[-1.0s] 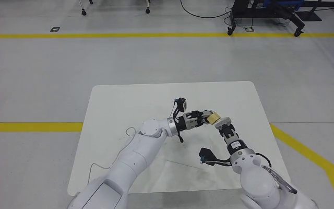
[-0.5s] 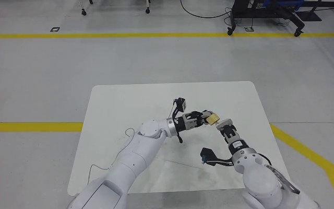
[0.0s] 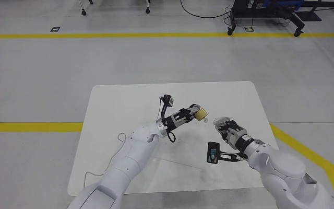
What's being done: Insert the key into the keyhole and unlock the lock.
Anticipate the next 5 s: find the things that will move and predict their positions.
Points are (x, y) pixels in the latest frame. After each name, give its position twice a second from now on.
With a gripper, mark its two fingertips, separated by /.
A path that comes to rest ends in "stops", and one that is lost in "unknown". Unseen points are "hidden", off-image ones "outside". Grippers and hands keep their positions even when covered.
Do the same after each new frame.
brass padlock: (199, 112) (194, 114) (194, 113) (196, 113) (197, 113) (196, 113) (195, 114) (192, 116) (194, 119) (189, 115) (190, 118)
small silver key: (205, 120) (200, 121) (200, 120) (202, 120) (202, 121) (201, 121) (200, 122) (196, 126) (196, 130) (192, 123) (192, 125)
robot's left gripper: (200, 107)/(200, 107) (195, 109)/(195, 109) (194, 105)/(194, 105) (199, 106)/(198, 105) (199, 106)/(199, 106) (199, 106)/(199, 106) (198, 107)/(198, 107) (195, 107)/(195, 107) (200, 111)/(200, 111) (188, 103)/(188, 103) (193, 110)/(193, 110)
robot's right gripper: (216, 127)/(217, 117) (211, 138)/(218, 115) (201, 142)/(213, 112) (201, 129)/(204, 118) (202, 121)/(203, 119) (198, 122)/(198, 121) (199, 121)/(199, 121) (201, 123)/(201, 122) (197, 140)/(207, 113) (195, 147)/(200, 120) (194, 134)/(194, 125)

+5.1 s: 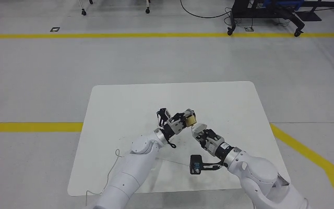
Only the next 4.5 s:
brass padlock: (190, 119) (190, 120) (191, 119) (191, 119) (191, 120) (191, 119) (189, 122) (183, 136) (191, 151) (194, 151)
small silver key: (193, 126) (193, 127) (194, 127) (196, 125) (197, 126) (198, 124) (196, 128) (187, 142) (187, 158) (190, 159)
robot's left gripper: (194, 110)/(194, 110) (194, 112)/(194, 111) (193, 113)/(193, 112) (193, 113)/(193, 112) (193, 113)/(192, 113) (192, 115)/(192, 114) (190, 114)/(190, 114) (181, 132)/(181, 132) (170, 141)/(177, 126) (128, 117)/(142, 114)
robot's right gripper: (193, 135)/(194, 124) (191, 133)/(191, 127) (190, 128)/(190, 127) (194, 125)/(194, 125) (194, 127)/(195, 126) (197, 126)/(197, 125) (195, 131)/(203, 117) (197, 141)/(215, 108) (197, 141)/(215, 108) (210, 119)/(235, 97)

